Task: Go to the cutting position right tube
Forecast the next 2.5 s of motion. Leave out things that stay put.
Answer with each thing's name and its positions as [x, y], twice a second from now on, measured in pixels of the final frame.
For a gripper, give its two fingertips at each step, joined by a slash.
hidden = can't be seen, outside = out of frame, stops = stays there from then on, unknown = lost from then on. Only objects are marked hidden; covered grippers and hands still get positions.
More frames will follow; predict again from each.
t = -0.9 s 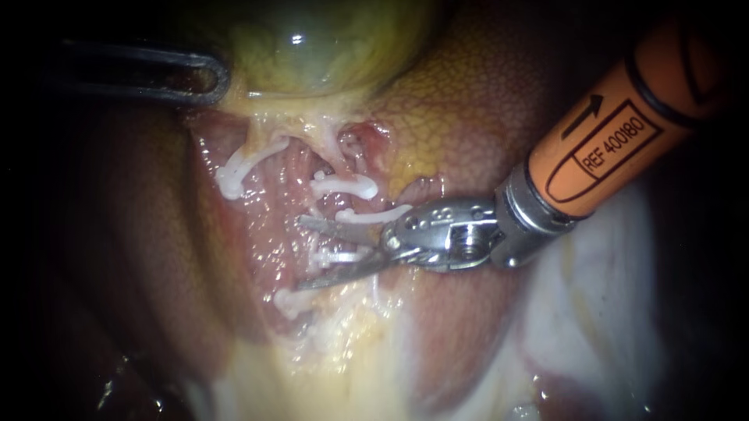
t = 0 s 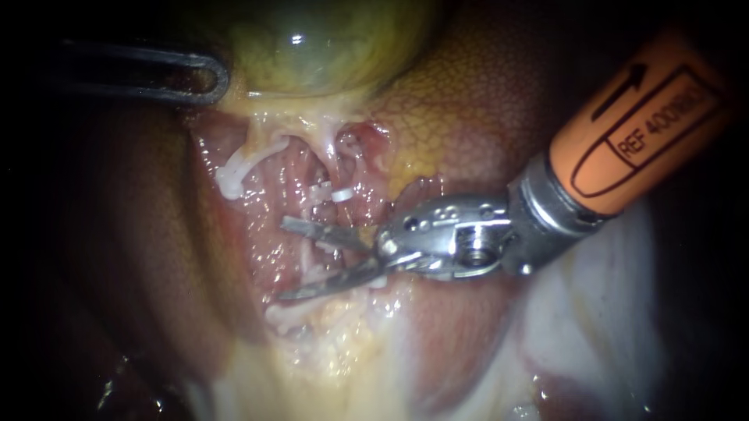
right gripper: [282, 222]/[279, 297] [309, 217]/[305, 282] [337, 212]/[331, 268] [327, 211]/[328, 263] [293, 211]/[305, 266] [259, 212]/[282, 268]

